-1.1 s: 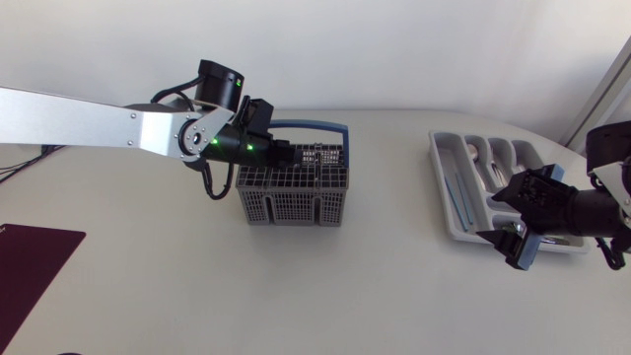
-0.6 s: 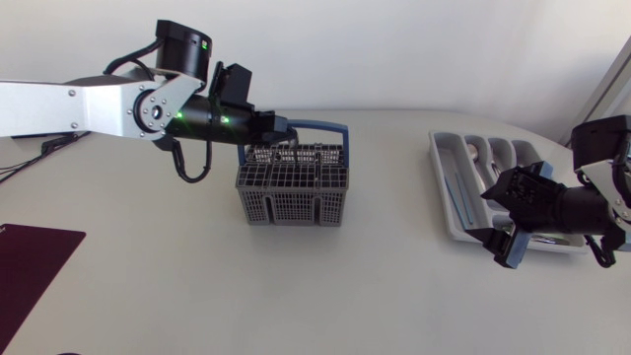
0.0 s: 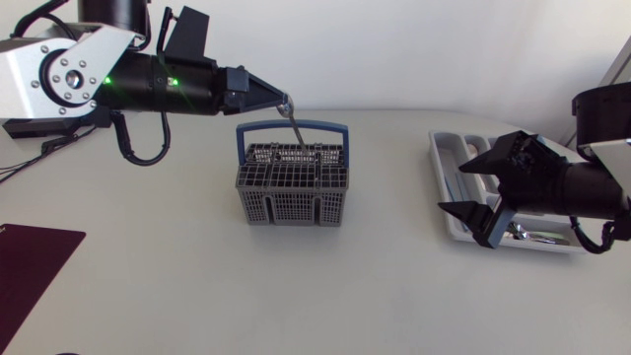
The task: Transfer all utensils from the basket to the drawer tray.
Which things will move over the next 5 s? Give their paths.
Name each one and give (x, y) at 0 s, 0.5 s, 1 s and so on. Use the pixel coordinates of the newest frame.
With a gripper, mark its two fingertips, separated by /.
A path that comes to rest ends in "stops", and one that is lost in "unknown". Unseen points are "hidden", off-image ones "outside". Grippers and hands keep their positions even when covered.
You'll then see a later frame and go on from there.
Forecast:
small metal spoon: (293, 124) (338, 184) (355, 209) (357, 217) (385, 219) (456, 216) (516, 216) (533, 230) stops
robot's left gripper: (289, 97)/(289, 97) (338, 160)/(339, 161) (359, 196)/(360, 197) (360, 200)/(361, 201) (355, 195)/(364, 206) (296, 119)/(322, 133) (259, 116)/(289, 129) (248, 133)/(278, 146) (237, 140)/(266, 153) (213, 151)/(243, 163) (201, 162)/(231, 175)
robot's right gripper: (436, 209)/(458, 171) (380, 225)/(396, 182) (354, 242)/(363, 204) (351, 232)/(353, 226) (352, 238)/(352, 237) (424, 206)/(425, 206) (510, 211)/(510, 211) (536, 225)/(536, 225) (537, 241)/(549, 223) (518, 226)/(540, 196) (422, 202)/(445, 174)

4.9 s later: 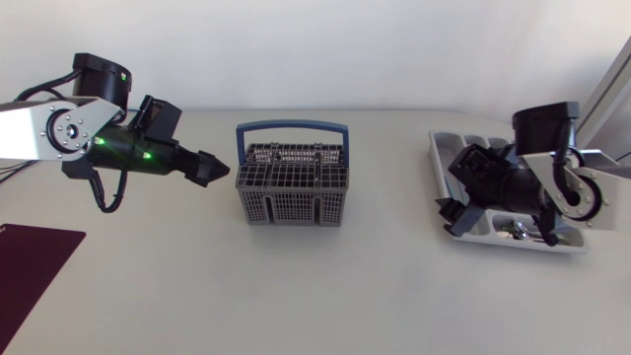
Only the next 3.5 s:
robot's left gripper: (202, 158)/(232, 170) (203, 169)/(232, 182) (182, 160)/(216, 178) (129, 150)/(174, 169) (93, 157)/(147, 174) (76, 180)/(133, 190) (77, 207)/(133, 212) unknown
robot's right gripper: (436, 206)/(459, 177) (389, 193)/(414, 171) (395, 191)/(425, 167) (435, 185)/(477, 159) (471, 191)/(523, 171) (493, 205)/(552, 194) (498, 215)/(557, 212) unknown

